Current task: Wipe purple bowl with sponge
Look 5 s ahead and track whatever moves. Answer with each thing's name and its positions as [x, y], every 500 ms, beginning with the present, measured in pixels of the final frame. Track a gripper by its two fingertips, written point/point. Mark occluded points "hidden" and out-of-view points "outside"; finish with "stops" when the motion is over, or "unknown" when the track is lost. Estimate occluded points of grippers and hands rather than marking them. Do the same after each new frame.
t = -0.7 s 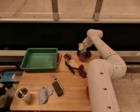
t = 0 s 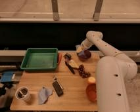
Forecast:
blue-grey sponge cloth: [80, 51] [82, 50] [85, 48] [81, 49] [82, 51] [86, 52] [85, 50] [82, 50] [81, 51] [85, 50] [83, 48]
robot's right gripper: [80, 50]/[82, 50] [86, 50]/[87, 50] [86, 48]/[87, 48] [81, 49]/[82, 48] [81, 50]/[83, 50] [87, 52]/[89, 51] [86, 49]/[88, 49] [81, 49]/[83, 49] [81, 51]/[82, 50] [86, 50]/[88, 49] [85, 47]/[87, 47]

